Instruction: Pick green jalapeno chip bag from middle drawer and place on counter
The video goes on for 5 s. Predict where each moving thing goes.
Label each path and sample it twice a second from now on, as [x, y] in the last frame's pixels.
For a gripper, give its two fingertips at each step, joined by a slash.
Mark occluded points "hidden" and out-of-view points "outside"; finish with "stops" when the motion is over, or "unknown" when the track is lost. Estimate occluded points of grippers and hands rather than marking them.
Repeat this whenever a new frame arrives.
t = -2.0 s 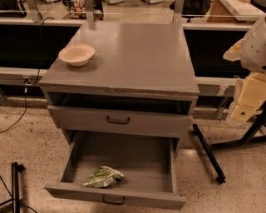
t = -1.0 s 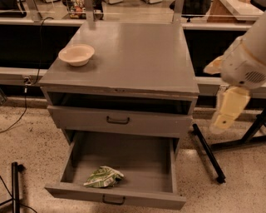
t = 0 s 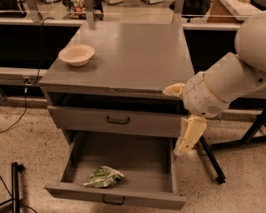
robot gripper: [163, 92]/[177, 154] [139, 104]/[154, 162] [116, 115]/[131, 170] [115, 114]/[129, 168] [108, 124]/[121, 175] [101, 135]/[113, 181] [100, 145]/[109, 184] [103, 152]/[111, 189] [104, 158]/[111, 193] [106, 170]/[109, 186] [109, 173]/[110, 178]

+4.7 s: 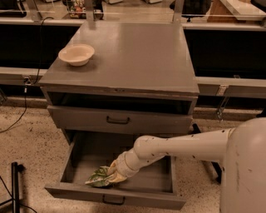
green jalapeno chip bag: [104, 177] [106, 178] [106, 172] [106, 163] [107, 157] [111, 149] [120, 138] [127, 126] [131, 117] [135, 110] [136, 97]
robot gripper: [108, 173]/[109, 181] [110, 173]/[111, 177] [111, 165]/[112, 169] [110, 154]/[111, 157] [112, 145]/[113, 149] [116, 136]/[118, 140] [125, 123]/[127, 127] [131, 111]/[133, 115] [136, 101]/[138, 104] [140, 92]/[141, 95] [140, 79]/[143, 82]

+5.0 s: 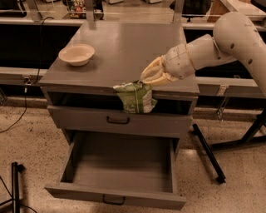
green jalapeno chip bag: [136, 97] [139, 89] [145, 83] [152, 77] [153, 72] [151, 70] [150, 71] [149, 73] [148, 76] [148, 80] [148, 91]
robot gripper: [140, 79]/[143, 82] [145, 69]/[147, 72] [153, 62]/[154, 66] [160, 54]/[161, 57] [158, 47]/[160, 51] [154, 44]/[156, 48] [153, 47]/[154, 50] [150, 51]/[152, 55] [147, 56]/[149, 60] [146, 57]/[148, 66] [150, 47]/[149, 74]

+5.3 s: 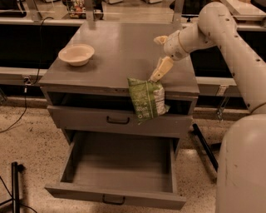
green jalapeno chip bag: [148, 99] [144, 118] [134, 176] stops
robot gripper: [154, 40]/[152, 80] [153, 48]/[151, 74] [151, 60]/[152, 63] [152, 61]/[153, 63] [153, 53]/[153, 72] [155, 42]/[154, 81] [155, 36]/[155, 79] [147, 25]/[158, 77] [140, 25]/[164, 81] [119, 31]/[153, 86] [115, 52]/[158, 107]

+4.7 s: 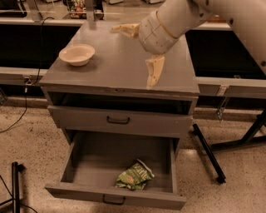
robot gripper: [111, 31]/[149, 88] [118, 63]/[163, 117] [117, 85]/[161, 133] [112, 106]/[153, 145] [108, 134]/[146, 166] [110, 150]/[148, 179] [113, 165]/[150, 193] [113, 164]/[150, 191] [117, 160]/[153, 186] [122, 158]/[157, 183] [128, 163]/[155, 181]

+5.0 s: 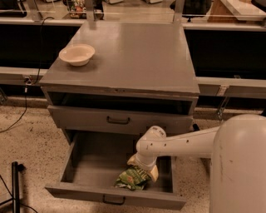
green jalapeno chip bag: [134, 176] [129, 175] [126, 174] [122, 174] [118, 165] [118, 149] [126, 128] [131, 110] [124, 90] [120, 80] [118, 72]
robot gripper: [128, 163]/[155, 181] [133, 167]/[145, 178] [132, 168]/[138, 175] [128, 169]/[132, 173] [126, 160]/[130, 164] [128, 140]/[132, 144] [135, 114]/[140, 119] [138, 91]/[143, 96] [130, 69]/[135, 73] [126, 59]/[132, 63] [124, 53]/[130, 57]

